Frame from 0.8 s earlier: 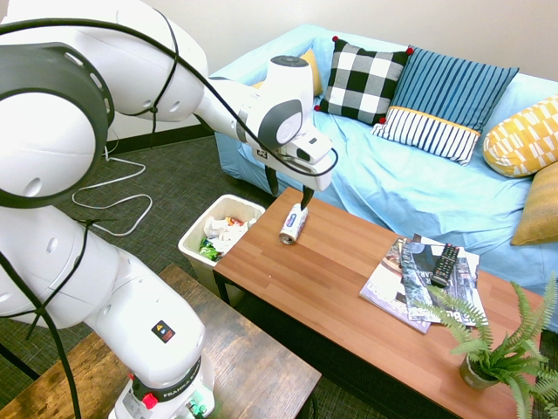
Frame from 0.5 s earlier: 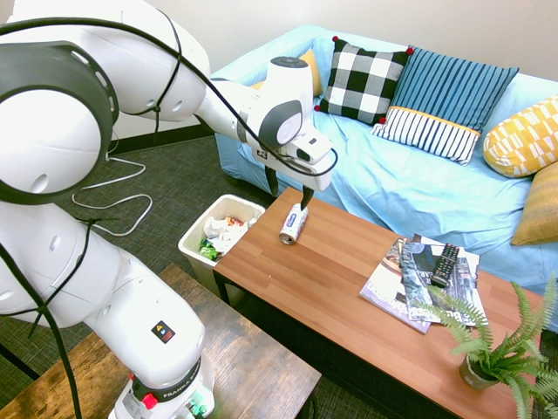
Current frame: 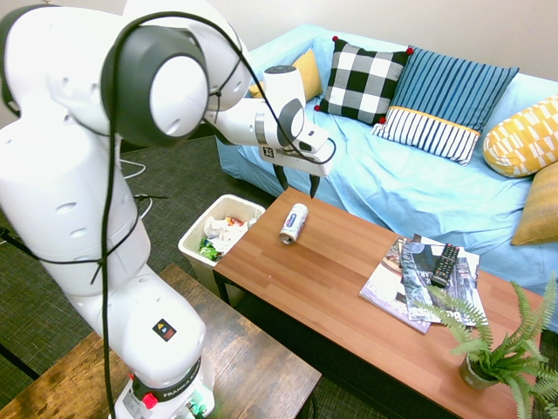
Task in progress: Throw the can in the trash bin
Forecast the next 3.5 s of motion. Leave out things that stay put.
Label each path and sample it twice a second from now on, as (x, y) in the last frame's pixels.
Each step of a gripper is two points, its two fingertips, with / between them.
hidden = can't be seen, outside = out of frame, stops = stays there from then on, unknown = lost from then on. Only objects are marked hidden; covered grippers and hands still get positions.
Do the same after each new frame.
white and blue drink can: (294, 223) (294, 223) (294, 223) (294, 224) (293, 224) (266, 218) (240, 212) (215, 207)
gripper: (313, 195)/(289, 188) (309, 206)/(286, 200) (302, 227)/(280, 221) (302, 232)/(281, 226) (301, 232)/(284, 228) (299, 218)/(288, 215) (227, 198)/(219, 198) (217, 211)/(210, 211)

